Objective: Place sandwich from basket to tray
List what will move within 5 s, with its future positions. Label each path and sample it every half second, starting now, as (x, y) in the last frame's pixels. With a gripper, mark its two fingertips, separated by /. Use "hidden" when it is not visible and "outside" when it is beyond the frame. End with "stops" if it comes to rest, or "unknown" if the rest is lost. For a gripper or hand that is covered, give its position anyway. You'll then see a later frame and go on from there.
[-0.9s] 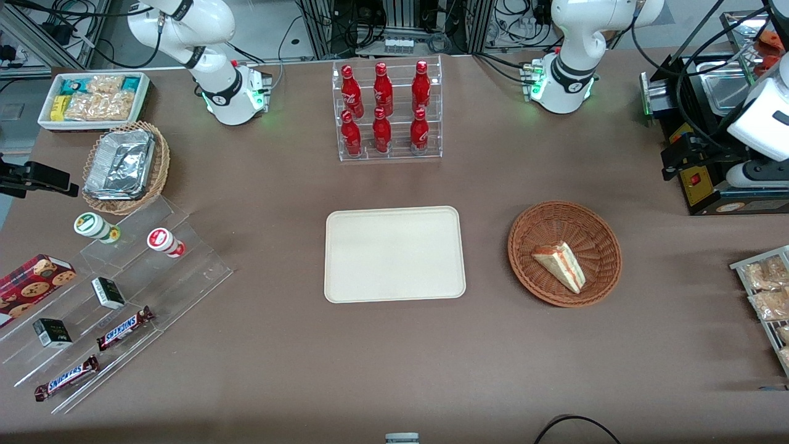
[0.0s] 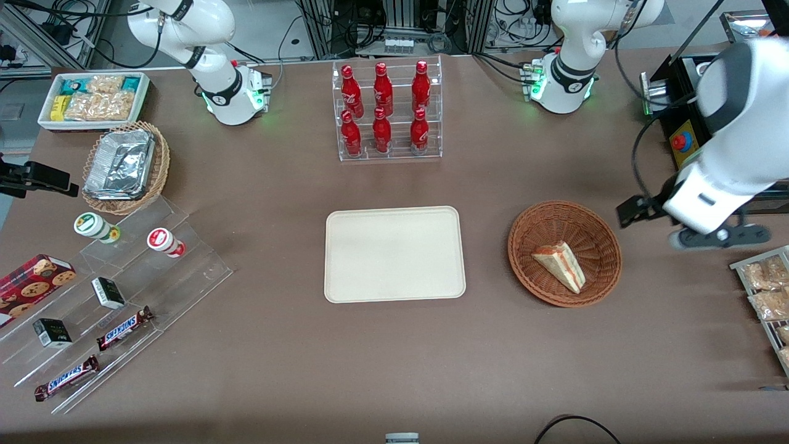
wrapped triangular sandwich: (560, 265) (560, 265) (560, 265) (560, 265) (560, 265) (544, 263) (505, 259) (443, 260) (403, 266) (396, 253) (396, 249)
gripper: (624, 223)/(670, 220) (573, 251)/(607, 237) (555, 256)/(581, 238) (547, 261)/(571, 242) (550, 261)/(563, 251) (565, 251)/(571, 247) (497, 237)/(503, 234) (431, 238)/(437, 237) (397, 247)/(403, 247) (394, 235)/(399, 236) (387, 235)/(407, 236)

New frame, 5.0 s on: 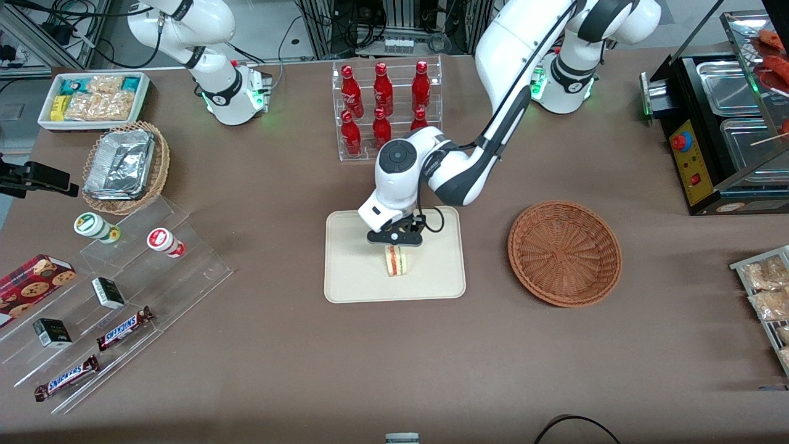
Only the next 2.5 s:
gripper: (386, 235)/(407, 236) (399, 237)/(437, 234) (479, 240)/(521, 230) (579, 217)/(626, 213) (646, 176)/(697, 177) (649, 176)/(701, 178)

